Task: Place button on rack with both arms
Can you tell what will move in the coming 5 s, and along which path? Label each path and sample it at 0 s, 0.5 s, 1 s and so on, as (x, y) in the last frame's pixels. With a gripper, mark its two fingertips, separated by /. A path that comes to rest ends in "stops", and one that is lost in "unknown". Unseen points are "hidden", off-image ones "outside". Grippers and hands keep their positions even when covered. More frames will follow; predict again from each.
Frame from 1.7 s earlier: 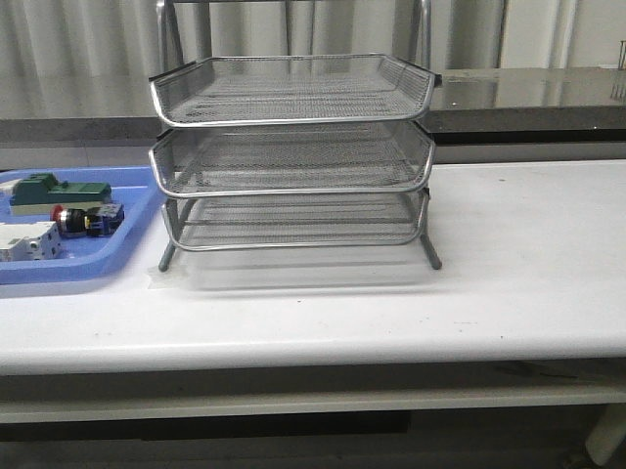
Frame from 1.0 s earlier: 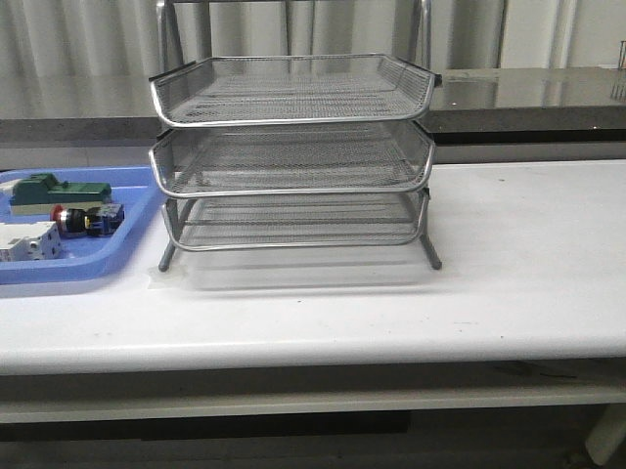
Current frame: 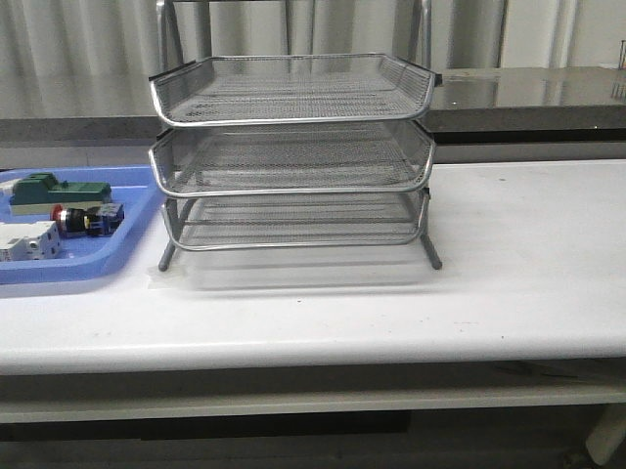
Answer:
silver wire mesh tray: (292, 160) (292, 160) (292, 160) (292, 160) (292, 160) (292, 160) (291, 160) (289, 161) (290, 180) (291, 198) (291, 198)
robot's right gripper: outside outside outside (572, 67)/outside (441, 112)/(483, 155) (398, 146)/(433, 185) (398, 165)/(417, 187) (403, 180)/(408, 185) (416, 221)/(423, 228) (449, 250)/(456, 257) (447, 226)/(484, 258)

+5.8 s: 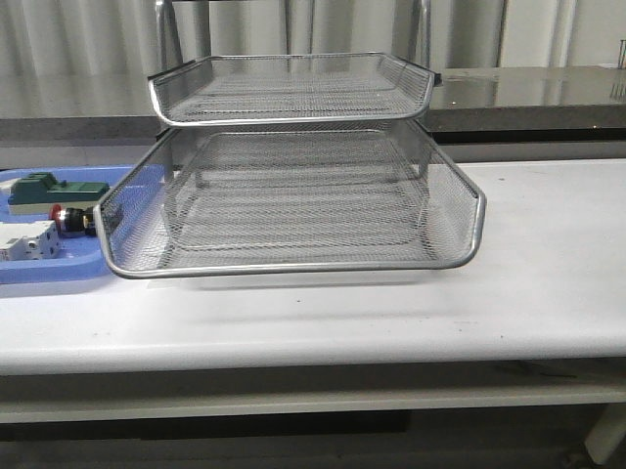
robot's left gripper: outside outside outside outside outside outside outside outside outside outside (29, 127)/(54, 155)

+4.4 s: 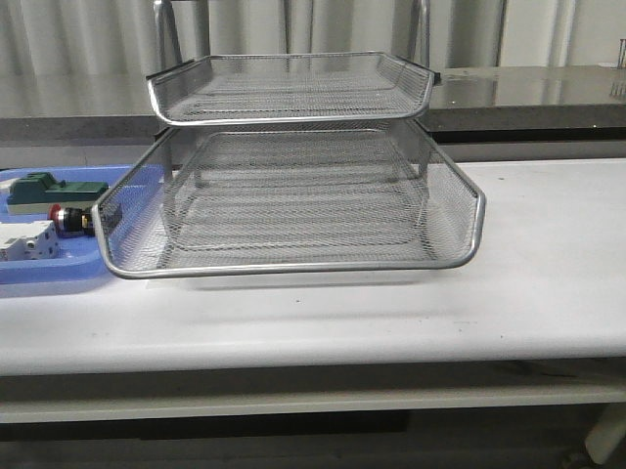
red push button switch: (87, 220) (87, 220) (87, 220) (85, 220) (84, 219) (78, 188) (70, 149) (62, 109) (32, 54) (82, 14) (203, 62)
robot's left gripper: outside (18, 110)/(46, 138) (59, 165)/(80, 192) (74, 199)/(93, 226) (77, 208)/(96, 236) (82, 217)/(91, 230) (80, 177)/(87, 188) (59, 101)/(69, 111) (24, 44)/(38, 52) outside (250, 48)/(261, 55)

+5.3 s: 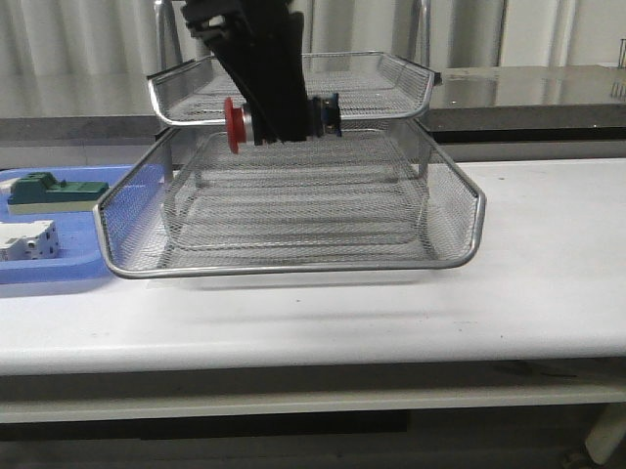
red push button switch: (283, 121) (296, 174) (294, 193) stops
robot's left gripper: (296, 118)/(308, 128) (309, 177)/(320, 191) (305, 179)/(322, 202) (290, 169)/(313, 195) (167, 18)/(197, 35) outside outside outside outside outside outside

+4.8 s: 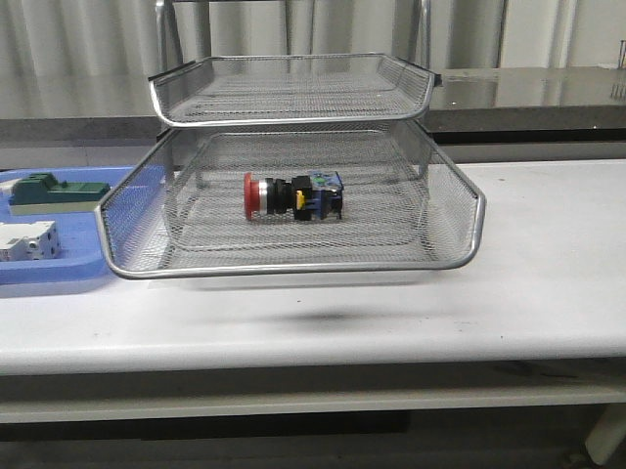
red push button switch: (293, 195) (293, 195) (293, 195) (293, 195) (294, 195) (295, 194) (295, 195) (294, 183) (292, 164) (291, 148) (291, 148)
silver wire mesh tray: (291, 198) (291, 198) (291, 198) (291, 198) (291, 198) (293, 197) (294, 197) (294, 188) (292, 173) (291, 161) (291, 161)
robot's right gripper: outside outside outside (505, 229)/(505, 229) (365, 320)/(365, 320) (341, 328)/(341, 328) (342, 326)/(342, 326) (337, 237)/(337, 237) (362, 215)/(362, 215) (382, 206)/(382, 206) (474, 81)/(474, 81)

